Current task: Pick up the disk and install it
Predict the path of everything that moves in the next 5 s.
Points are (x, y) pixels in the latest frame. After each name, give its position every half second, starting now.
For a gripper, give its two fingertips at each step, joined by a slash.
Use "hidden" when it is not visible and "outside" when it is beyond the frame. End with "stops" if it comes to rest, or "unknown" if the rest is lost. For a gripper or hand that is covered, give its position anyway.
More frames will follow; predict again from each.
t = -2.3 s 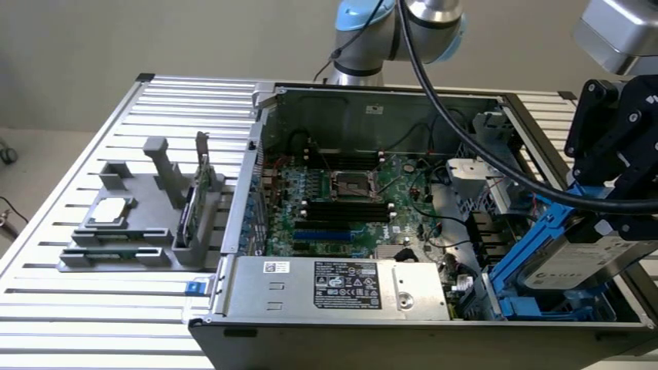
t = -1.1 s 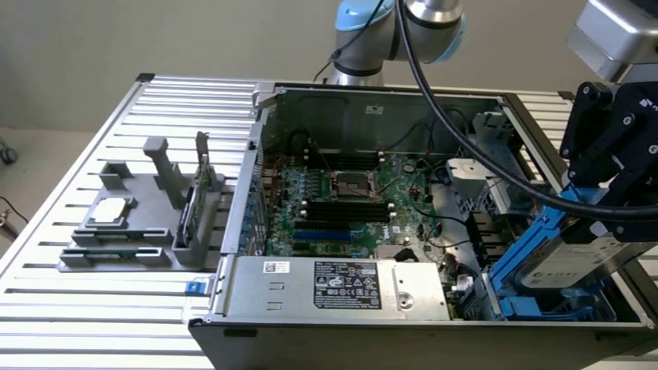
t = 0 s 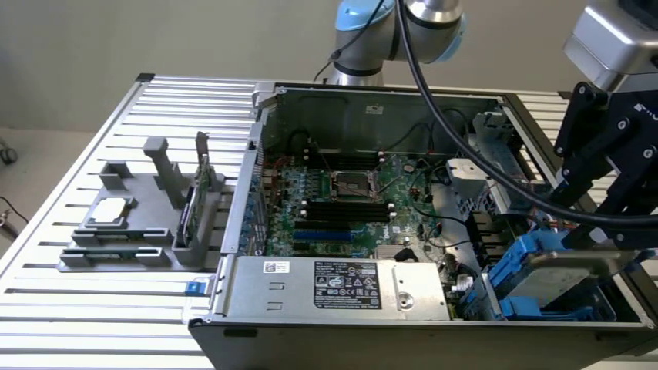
hard disk in blue caddy: (551, 268) (534, 287) (527, 294) stops
black two-finger gripper: (544, 209)/(565, 244) (535, 210)/(558, 250) (535, 214)/(554, 252) (540, 220)/(555, 253) (544, 230)/(554, 253) (547, 242)/(553, 253) (545, 248)/(550, 255) (543, 253)/(547, 258) (541, 257)/(546, 261) (540, 260)/(544, 265) (538, 263)/(542, 268)

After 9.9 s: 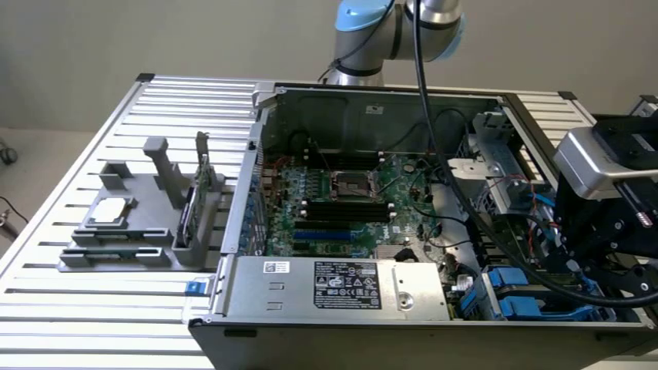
black two-finger gripper: (541, 263)/(545, 267) (541, 263)/(545, 267) (541, 263)/(545, 267) (541, 261)/(545, 265) (541, 258)/(545, 263) (541, 257)/(545, 261) (541, 255)/(545, 259) (541, 253)/(545, 257) stops

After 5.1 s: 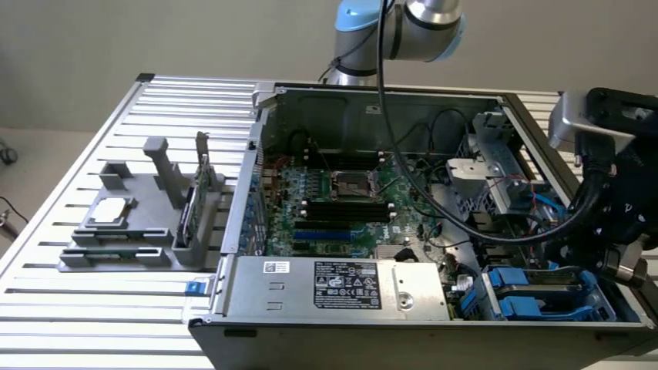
black two-finger gripper: (545, 250)/(549, 254) (546, 250)/(550, 254) (547, 250)/(551, 254) (548, 250)/(553, 255) (550, 250)/(554, 255) (549, 250)/(553, 255) (548, 250)/(552, 255) (548, 249)/(553, 255) (549, 248)/(557, 257) (549, 241)/(563, 259) (550, 234)/(567, 260)

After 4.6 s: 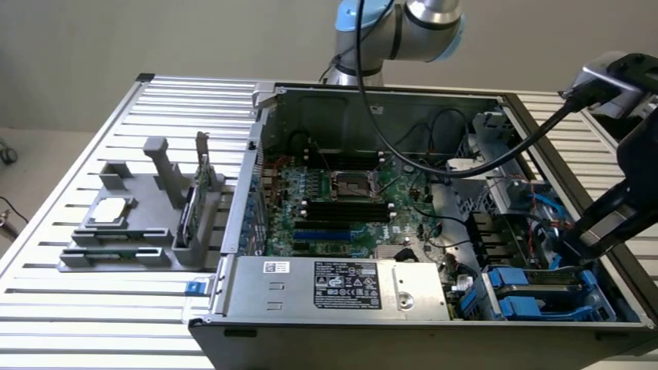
black two-finger gripper: (549, 239)/(564, 259) (550, 233)/(568, 260) (550, 227)/(570, 259) (552, 222)/(571, 257) (553, 218)/(572, 256) (553, 213)/(574, 255) (553, 209)/(575, 256) (552, 206)/(576, 258) (552, 204)/(577, 260) stops

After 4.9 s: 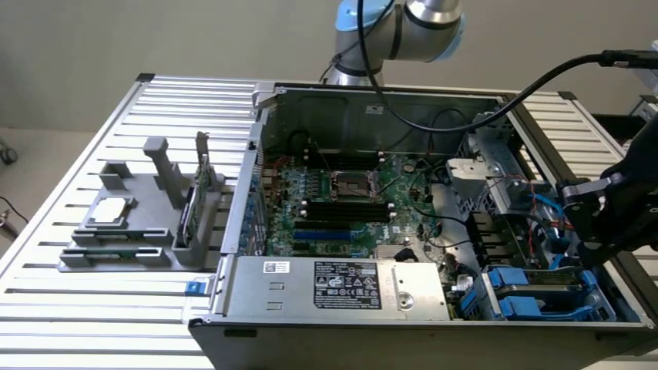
black two-finger gripper: (551, 200)/(579, 263) (551, 200)/(579, 265) (550, 199)/(579, 267) (549, 198)/(579, 268) (549, 198)/(579, 270) (548, 198)/(578, 273) (548, 198)/(578, 275) stops

